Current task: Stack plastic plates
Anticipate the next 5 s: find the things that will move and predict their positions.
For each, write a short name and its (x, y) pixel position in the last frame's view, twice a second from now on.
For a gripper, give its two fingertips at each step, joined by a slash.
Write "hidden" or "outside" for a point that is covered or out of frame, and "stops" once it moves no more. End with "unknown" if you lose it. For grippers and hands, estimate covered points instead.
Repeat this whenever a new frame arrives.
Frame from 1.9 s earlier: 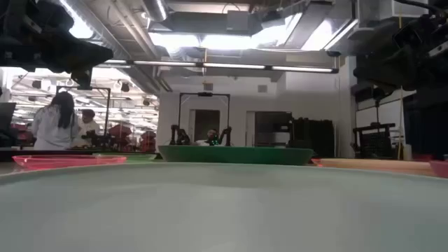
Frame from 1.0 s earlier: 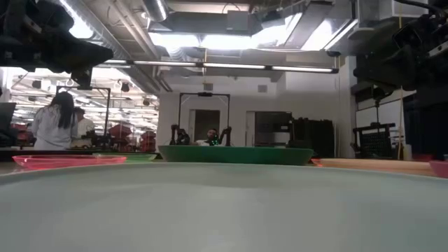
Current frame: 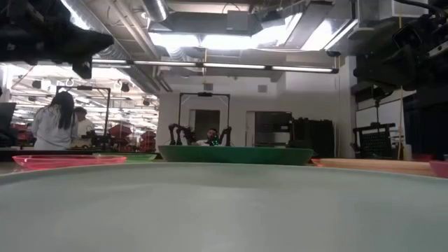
robot's left gripper: (113, 39)/(113, 39) (118, 40)/(118, 39) (130, 41)/(130, 41) (143, 29)/(143, 28) (172, 24)/(172, 24) (203, 55)/(203, 55) (207, 79)/(207, 78) (186, 118)/(192, 114) (178, 121)/(185, 118) (164, 139)/(174, 136) (174, 159)/(183, 155)
robot's right gripper: (359, 68)/(358, 68) (352, 68)/(352, 69) (353, 51)/(352, 52) (342, 59)/(342, 60) (321, 68)/(321, 68) (315, 81)/(315, 81) (308, 69)/(308, 69) (292, 53)/(292, 59) (296, 63)/(295, 70) (295, 64)/(294, 71) (297, 69)/(296, 76)

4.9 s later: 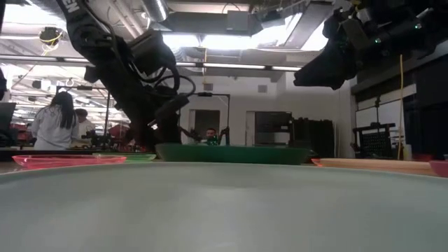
dark green plate: (233, 155) (230, 155) (220, 155) (222, 136) (211, 53) (189, 39) (220, 162) (224, 126) (224, 126) (224, 143) (253, 149)
robot's left gripper: (173, 159)/(183, 156) (176, 158)/(182, 156) (179, 153)/(180, 152) (190, 130)/(190, 130) (196, 83)/(196, 82) (209, 97)/(209, 97) (224, 134)/(224, 133) (225, 136)/(226, 132) (224, 131)/(224, 125) (224, 131)/(224, 126) (222, 124)/(222, 117)
robot's right gripper: (297, 69)/(296, 76) (296, 69)/(296, 75) (295, 66)/(295, 73) (295, 65)/(295, 73) (292, 49)/(291, 59) (307, 23)/(300, 38) (416, 1)/(375, 33) outside outside outside/(447, 177) (400, 170)/(399, 170)

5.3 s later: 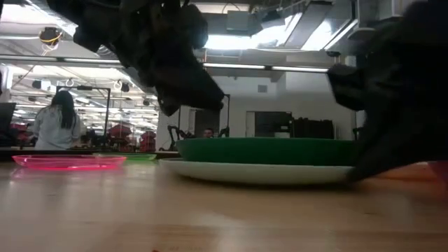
pale mint plate: (267, 172) (253, 168) stops
dark green plate: (271, 153) (257, 154) stops
magenta plate: (441, 169) hidden (441, 169) (441, 169) (441, 169) (441, 169) (441, 169) (442, 169) (442, 163) (435, 130) (402, 73)
robot's left gripper: (221, 107)/(221, 99) (213, 103)/(212, 95) (213, 103)/(212, 96) (217, 99)/(217, 93) (222, 86)/(223, 81) (218, 93)/(218, 88) (218, 90)/(218, 85) (218, 90)/(218, 84) (217, 88)/(217, 82) (217, 88)/(217, 81) (222, 80)/(222, 74)
robot's right gripper: (342, 162)/(341, 162) (297, 162)/(296, 161) (302, 146)/(287, 139) (366, 84)/(343, 90) outside outside outside outside outside outside (402, 85)/(401, 86)

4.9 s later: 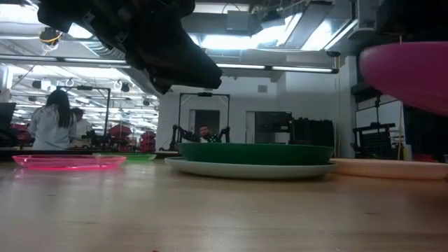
magenta plate: (419, 76) (336, 64) (307, 91) (278, 118) (249, 144) (250, 146) (252, 148) stops
peach plate: (385, 169) (385, 169) (385, 169) (385, 169) (385, 169) (385, 169) (385, 169) (385, 169) (383, 168) (371, 163) (349, 145)
robot's left gripper: (220, 83)/(220, 76) (226, 71)/(226, 64) (220, 33)/(217, 24) (215, 35)/(212, 26) (215, 35)/(212, 27) (216, 37)/(214, 29) (217, 36)/(214, 28) (218, 33)/(216, 24) (221, 36)/(218, 28) stops
robot's right gripper: (425, 90)/(424, 91) (322, 64)/(321, 64) (283, 91)/(283, 91) (274, 121)/(274, 121) (288, 105)/(287, 109) (357, 106)/(346, 109) (397, 144)/(383, 141) (400, 164)/(386, 158) (402, 170)/(398, 168) (384, 161)/(384, 160) (358, 130)/(358, 130)

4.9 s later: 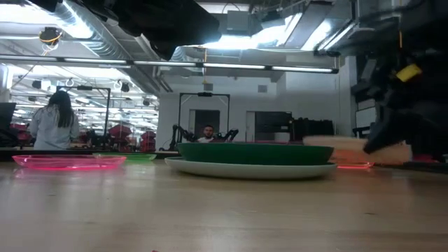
peach plate: (358, 150) (314, 123) (283, 111) (270, 124) (264, 141) hidden hidden hidden hidden hidden hidden
robot's left gripper: (220, 36)/(218, 28) (220, 36)/(218, 28) (221, 34)/(219, 26) (221, 32)/(219, 23) (221, 32)/(219, 23) (223, 34)/(221, 26) (200, 51)/(196, 39) (113, 107)/(105, 102) (89, 136)/(80, 140) (84, 159)/(76, 169) (88, 160)/(84, 169)
robot's right gripper: (367, 142)/(366, 142) (322, 88)/(321, 88) (297, 110)/(296, 110) (283, 123)/(283, 123) (280, 118)/(280, 117) (284, 113)/(277, 113) (305, 83)/(293, 84) (303, 84)/(292, 85) (299, 86)/(290, 86) stops

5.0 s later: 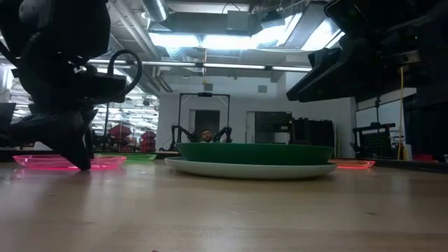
translucent neon pink plate: (69, 162) (85, 158) (123, 135) (188, 106) (244, 111) (249, 127) (252, 139) hidden hidden hidden hidden
robot's left gripper: (88, 160)/(84, 169) (84, 165)/(84, 165) (120, 128)/(120, 128) (192, 84)/(192, 84) (242, 99)/(242, 99) (251, 112)/(251, 112) (251, 116)/(252, 119) (214, 80)/(211, 80) (172, 97)/(168, 97) (152, 122)/(152, 125) (141, 135)/(145, 138)
robot's right gripper: (299, 86)/(290, 86) (299, 86)/(290, 86) (298, 86)/(289, 86) (300, 85)/(291, 84) (328, 58)/(317, 62) (333, 62)/(321, 66) (333, 63)/(322, 68) (335, 67)/(323, 71) (336, 70)/(324, 74) (330, 66)/(320, 70) (329, 64)/(319, 69)

